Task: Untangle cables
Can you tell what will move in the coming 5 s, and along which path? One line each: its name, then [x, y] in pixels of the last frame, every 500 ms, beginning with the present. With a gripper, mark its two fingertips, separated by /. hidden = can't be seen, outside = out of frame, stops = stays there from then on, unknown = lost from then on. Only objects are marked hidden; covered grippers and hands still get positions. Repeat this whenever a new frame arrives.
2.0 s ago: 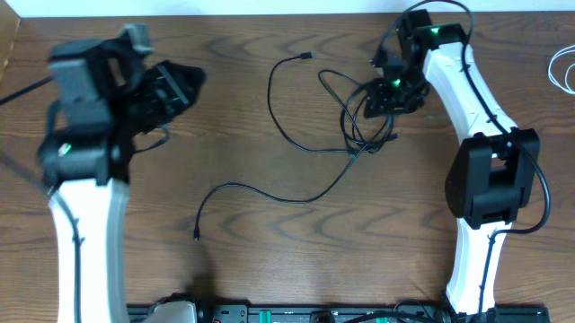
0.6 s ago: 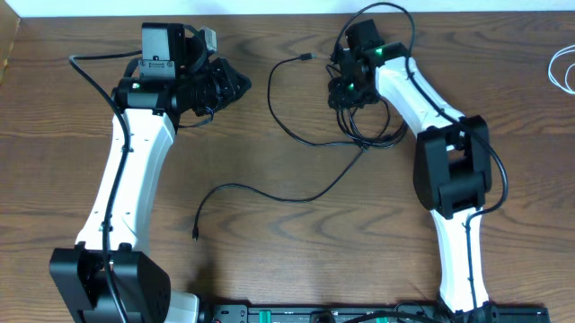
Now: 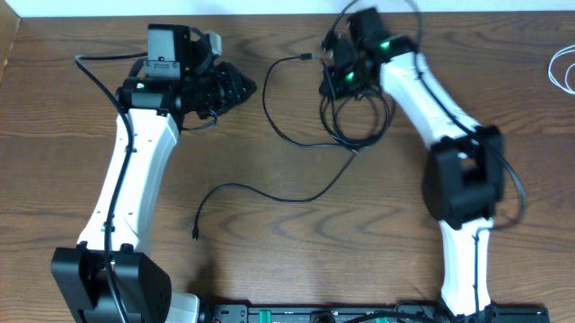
long black cable: [331, 151] [327, 152] [332, 144] [361, 139] [385, 151] [383, 152] [388, 153] [380, 142] [373, 129] [375, 124] [382, 130]
short black cable: [323, 121] [317, 124] [316, 125] [337, 135] [353, 154] [349, 161] [357, 163] [354, 155] [352, 145] [355, 139] [359, 139]
robot's left gripper: [247, 91]/[255, 87] [265, 92]/[288, 83] [269, 92]/[294, 84] [282, 90]/[310, 89] [325, 92]/[345, 100] [344, 113]/[366, 120] [350, 114]/[374, 118] [280, 95]/[314, 92] [324, 99]/[358, 103] [353, 107]/[388, 111] [370, 112]/[404, 116]
robot's right gripper: [322, 90]/[322, 90] [336, 50]/[336, 50] [351, 39]/[351, 39] [408, 8]/[408, 8] [398, 18]/[398, 18] [398, 20]/[398, 20] [399, 22]/[399, 22] [398, 2]/[398, 2] outside outside outside

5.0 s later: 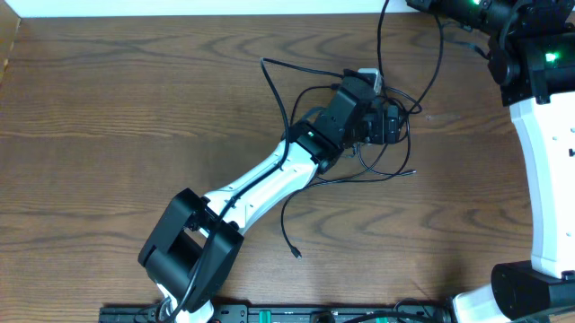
long black cable: [382, 130] [382, 132] [382, 135] [373, 141] [400, 146] [385, 143] [369, 134] [363, 133] [353, 136] [335, 113] [334, 102]
short black cable: [359, 139] [357, 140] [352, 142] [346, 143] [361, 148] [355, 147] [345, 142] [340, 142] [325, 140] [310, 132] [302, 125]
robot's left gripper: [370, 112]/[404, 116] [385, 118]/[416, 121] [396, 137]/[407, 138] [347, 127]/[354, 127] [315, 107]/[336, 109] [335, 103]/[359, 103] [355, 106]/[382, 106] [355, 96]/[384, 91] [355, 113]/[356, 113] [313, 102]/[315, 102] [256, 87]/[257, 87]
robot's right gripper: outside outside outside outside [441, 13]/[441, 13] [389, 6]/[389, 6] outside [342, 1]/[342, 1] [364, 5]/[364, 5] [473, 9]/[473, 9] [502, 59]/[502, 59]

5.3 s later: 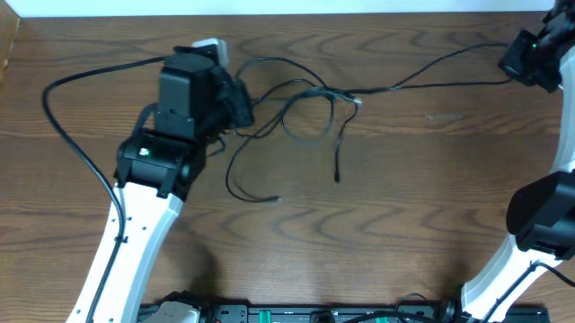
long black cable: [337, 97] [346, 100] [346, 121] [352, 121] [357, 121] [356, 118] [356, 115] [355, 116] [350, 122] [346, 128] [348, 133]
short black cable: [298, 121] [266, 108] [208, 115] [220, 115] [231, 115] [247, 115] [250, 118] [255, 116] [274, 89] [292, 63] [406, 67]
robot's left gripper: [238, 88]/[240, 88] [160, 91]/[162, 90] [91, 106]/[92, 105] [125, 95]/[127, 94] [187, 54]/[188, 54] [192, 29]/[192, 29] [194, 17]/[195, 17] [194, 18]/[195, 18] [196, 23]/[197, 23] [191, 36]/[192, 35] [205, 82]/[206, 81]
robot's right gripper: [515, 73]/[515, 73] [532, 95]/[532, 95] [552, 119]/[552, 119] [499, 96]/[512, 102] [451, 77]/[481, 82] [357, 79]/[377, 62] [329, 89]/[340, 64] [264, 109]/[268, 72] [258, 94]/[258, 94] [348, 24]/[348, 24] outside

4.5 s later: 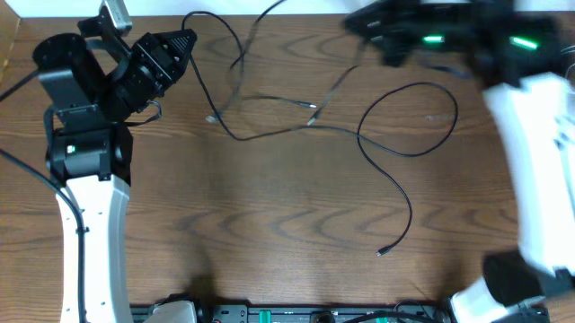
long black cable: [346, 128] [348, 133] [350, 139] [350, 140] [359, 140] [368, 139] [377, 143] [386, 153] stops
short black cable: [292, 63] [406, 67] [520, 72] [523, 84] [534, 94] [546, 104] [553, 109] stops
robot's left gripper: [191, 36]/[192, 35] [205, 82]/[206, 81] [208, 117]/[209, 116] [200, 121]/[202, 121] [200, 122]/[201, 121] [220, 121]/[221, 120] [347, 104]/[348, 104] [384, 136]/[422, 148] [298, 86]/[339, 82] [214, 114]/[249, 92] [211, 120]/[246, 97]
robot's right gripper: [348, 24]/[348, 24] outside outside outside outside outside [526, 27]/[564, 50] [524, 36]/[561, 60] [447, 56]/[486, 65] [393, 94]/[409, 93] [402, 114]/[403, 114]

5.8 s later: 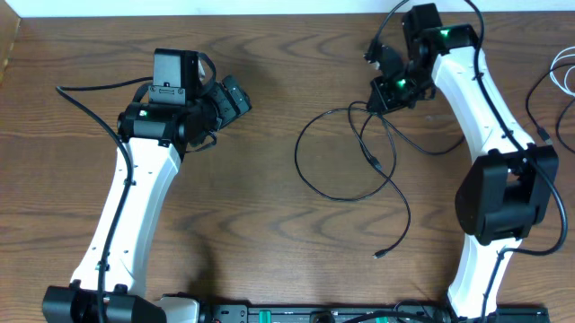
long black cable: [382, 151] [383, 151] [384, 151] [384, 151] [384, 151] [381, 146] [375, 135] stops
robot's right gripper: [370, 108]/[370, 108] [389, 114]/[413, 109] [373, 120]/[393, 110] [371, 113]/[389, 96] [377, 119]/[384, 106] [381, 108]/[381, 108] [381, 91]/[381, 91] [379, 95]/[383, 94] [374, 93]/[390, 93] [373, 96]/[388, 98] [383, 105]/[388, 105]

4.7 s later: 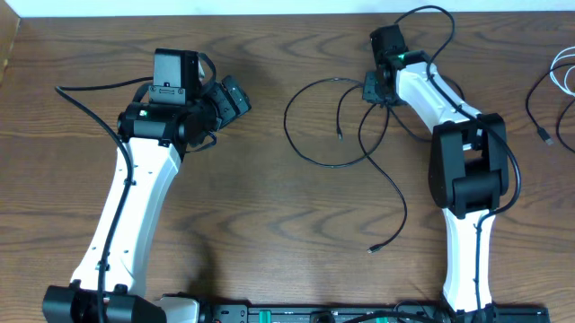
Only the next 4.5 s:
long black cable: [374, 132] [376, 130] [388, 127] [437, 123] [458, 131] [462, 136] [462, 136] [462, 136] [462, 136] [470, 135]
robot's right gripper: [376, 96]/[387, 97] [389, 111]/[389, 111] [397, 90]/[397, 90] [573, 20]/[573, 20] outside [540, 66]/outside [421, 102]/[459, 112] [407, 145]/[428, 149] [405, 156]/[411, 157] [422, 152]/[422, 152]

